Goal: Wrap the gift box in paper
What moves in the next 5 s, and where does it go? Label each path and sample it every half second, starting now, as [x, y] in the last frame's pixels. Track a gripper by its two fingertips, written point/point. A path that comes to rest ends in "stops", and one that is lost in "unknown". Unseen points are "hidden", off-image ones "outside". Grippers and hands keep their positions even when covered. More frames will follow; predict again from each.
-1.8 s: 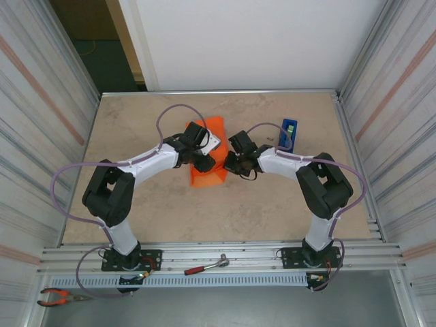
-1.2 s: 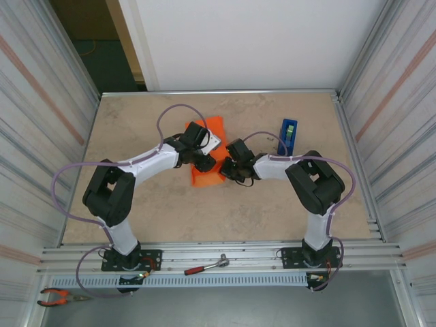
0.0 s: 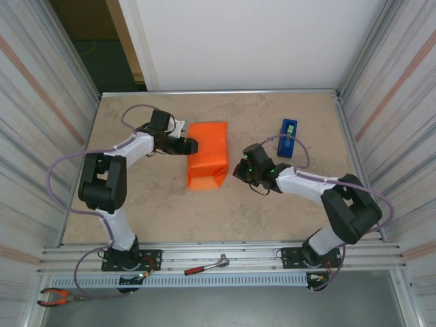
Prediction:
robot's left gripper: [186, 149]/[198, 149] [195, 152]/[207, 153] [176, 154]/[191, 151] [180, 175]/[191, 174] [188, 176]/[196, 177] [192, 175]/[196, 176] [194, 175]/[198, 175] [187, 168]/[195, 169] [179, 174]/[179, 174] [193, 184]/[193, 184] [200, 178]/[201, 178]
robot's right gripper: [236, 171]/[236, 171] [232, 177]/[232, 177] [227, 178]/[228, 178] [221, 182]/[221, 182] stops

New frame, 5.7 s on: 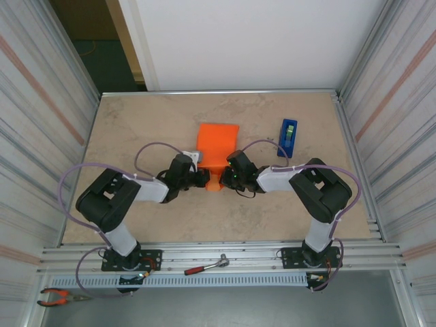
robot's left gripper: [210, 173]/[210, 173] [204, 171]/[205, 172] [195, 182]/[196, 182] [206, 180]/[206, 180] [210, 181]/[210, 181] [200, 166]/[201, 166] [194, 145]/[197, 145] [199, 152]/[203, 152] [200, 152]/[204, 152] [197, 152]/[205, 152] [179, 139]/[198, 135]
robot's right gripper: [222, 179]/[222, 180] [222, 179]/[222, 180] [222, 180]/[222, 180] [222, 179]/[222, 180] [222, 180]/[222, 180] [223, 180]/[223, 181] [214, 167]/[214, 167] [216, 172]/[216, 172] [224, 159]/[224, 159] [229, 155]/[231, 156] [233, 132]/[244, 140]

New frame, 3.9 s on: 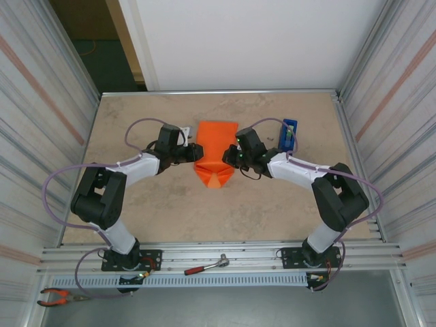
orange paper-wrapped gift box: [216, 152] [216, 152] [216, 152] [214, 153] [207, 157] stops
robot's left gripper: [200, 152]/[204, 152] [200, 153]/[205, 153] [179, 141]/[198, 138] [187, 148]/[204, 143] [186, 159]/[204, 155] [169, 161]/[188, 156] [167, 174]/[186, 168] [172, 175]/[190, 169] [175, 182]/[177, 182] [180, 176]/[181, 176] [185, 175]/[186, 175]
robot's right gripper: [224, 157]/[224, 157] [227, 158]/[227, 159] [235, 134]/[246, 142] [225, 136]/[235, 144] [217, 146]/[228, 153] [216, 153]/[223, 155] [210, 164]/[214, 165] [216, 161]/[220, 162] [224, 186]/[225, 186] [223, 180]/[223, 180] [221, 182]/[222, 182]

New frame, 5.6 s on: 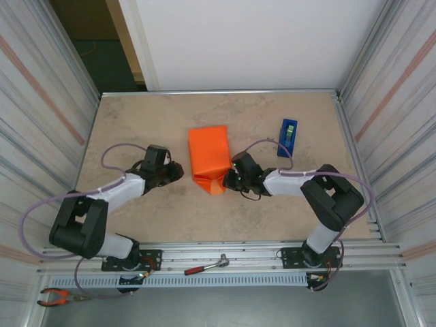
robot's left gripper: [178, 173]/[182, 171] [192, 183]/[192, 183] [199, 180]/[199, 180] [201, 179]/[201, 179] [204, 180]/[204, 180] [201, 171]/[202, 171] [179, 162]/[190, 160] [174, 171]/[189, 167] [174, 184]/[187, 180] stops

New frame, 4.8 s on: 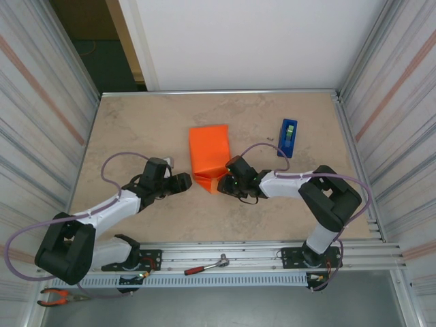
orange paper-wrapped gift box: [210, 156] [210, 156] [210, 156] [210, 155] [210, 155] [211, 154] [211, 153] [211, 149] [211, 146] stops
robot's left gripper: [177, 183]/[190, 180] [177, 184]/[190, 180] [186, 193]/[194, 192] [201, 202]/[206, 202] [209, 190]/[213, 190] [207, 181]/[211, 181] [205, 181]/[209, 181] [201, 165]/[205, 164] [208, 147]/[213, 147] [218, 156]/[223, 156] [205, 146]/[217, 147]
robot's right gripper: [220, 187]/[227, 189] [222, 188]/[223, 188] [221, 183]/[221, 183] [220, 181]/[221, 181] [217, 180]/[224, 183] [234, 182]/[241, 184] [221, 186]/[221, 186] [216, 174]/[216, 174] [219, 170]/[219, 170] stops

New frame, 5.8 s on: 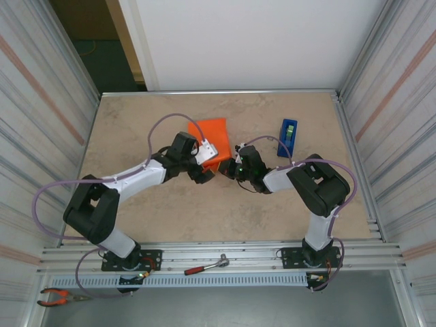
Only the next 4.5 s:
robot's right gripper: [218, 166]/[219, 166] [219, 166]/[219, 166] [225, 166]/[225, 167] [226, 171]/[227, 171] [227, 163]/[229, 164] [286, 133]/[296, 141] [297, 133]/[302, 141] [293, 133]/[297, 140] [290, 136]/[292, 141] [289, 137]/[291, 141]

